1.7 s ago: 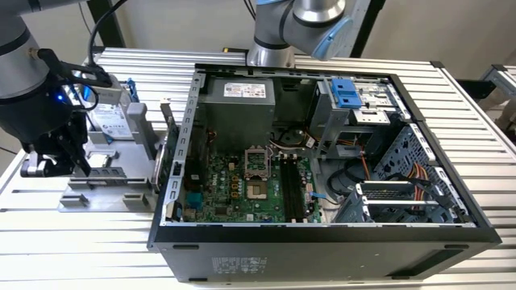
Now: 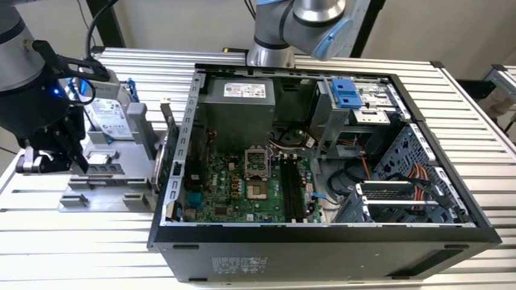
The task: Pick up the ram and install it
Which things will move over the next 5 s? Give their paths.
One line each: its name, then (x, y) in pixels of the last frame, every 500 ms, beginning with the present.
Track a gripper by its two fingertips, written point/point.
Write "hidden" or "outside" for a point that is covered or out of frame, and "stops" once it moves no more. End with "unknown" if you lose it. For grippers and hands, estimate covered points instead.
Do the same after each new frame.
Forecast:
RAM stick: (80, 169) (79, 168) (78, 167) (78, 166) (77, 165) (76, 164) (75, 163) (74, 162) stops
gripper: (81, 170)/(81, 170) (80, 169)/(80, 169) (80, 168)/(80, 168) (79, 167)/(79, 167) (78, 166)/(78, 166) (78, 165)/(78, 165) (77, 164)/(77, 164) (76, 163)/(76, 163) (75, 162)/(75, 162) stops

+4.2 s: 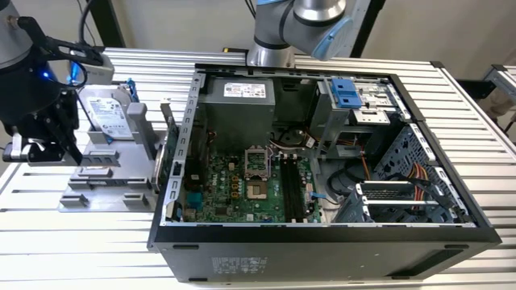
RAM stick: (73, 160) (72, 159) (71, 158) (70, 157) (70, 156) (69, 154) (68, 153) (67, 152) (66, 151) stops
gripper: (75, 161)/(75, 161) (74, 160)/(74, 160) (73, 158)/(73, 158) (72, 157)/(72, 157) (71, 155)/(71, 155) (70, 154)/(70, 154) (70, 154)/(70, 154) (69, 153)/(69, 153) (68, 152)/(68, 152) stops

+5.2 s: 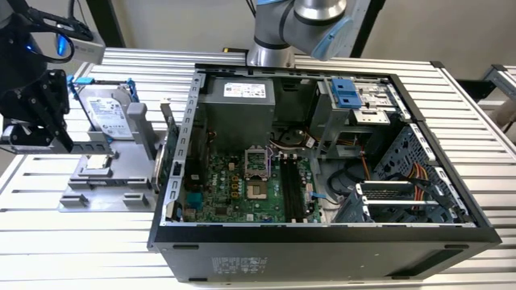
RAM stick: (63, 147) (61, 145) (60, 143) (58, 141) (57, 139) (56, 137) (54, 135) (52, 132) (50, 131) stops
gripper: (65, 148)/(65, 148) (64, 146)/(64, 146) (62, 144)/(62, 144) (61, 142)/(61, 142) (59, 140)/(59, 140) (58, 137)/(58, 137) (56, 136)/(56, 136) (55, 133)/(55, 133) (53, 131)/(53, 131) stops

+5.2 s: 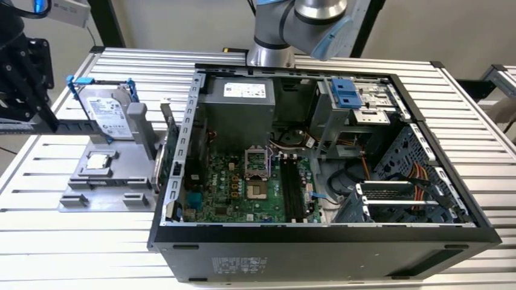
RAM stick: (48, 127) (47, 126) (46, 126) (45, 125) (45, 124) (43, 122) (42, 120) (40, 118) (38, 116) (36, 113) (32, 108)
gripper: (51, 128)/(51, 128) (50, 126)/(50, 126) (49, 126)/(49, 126) (49, 125)/(49, 125) (48, 124)/(48, 124) (47, 123)/(47, 123) (45, 120)/(45, 120) (44, 118)/(44, 118) (42, 116)/(42, 116) (40, 112)/(40, 112) (37, 108)/(37, 108)

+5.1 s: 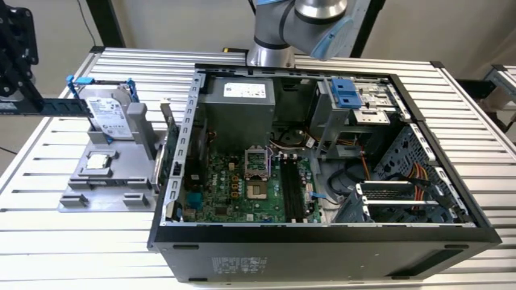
RAM stick: (31, 107) (30, 106) (30, 106) (30, 106) (34, 106) (39, 106) (44, 106) (48, 106) (52, 106) (56, 106) (59, 106)
gripper: (36, 108)/(36, 108) (35, 106)/(35, 106) (35, 106)/(35, 106) (35, 106)/(35, 106) (37, 106)/(37, 106) (43, 106)/(43, 106) (48, 106)/(48, 106) (53, 106)/(53, 106) (56, 106)/(56, 106) (60, 106)/(60, 106) (63, 106)/(63, 106)

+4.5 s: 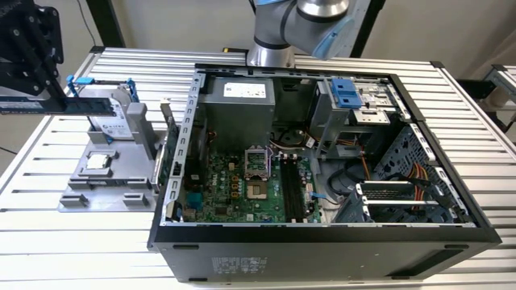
RAM stick: (56, 106) (59, 106) (62, 106) (65, 106) (69, 106) (73, 106) (76, 106) (80, 107) (84, 107) (88, 107) (92, 107)
gripper: (60, 106)/(60, 106) (63, 106)/(63, 106) (67, 106)/(67, 106) (71, 107)/(71, 107) (75, 107)/(75, 107) (79, 107)/(79, 107) (83, 107)/(83, 107) (87, 107)/(87, 107) (91, 107)/(91, 107) (95, 107)/(95, 107) (99, 107)/(99, 107)

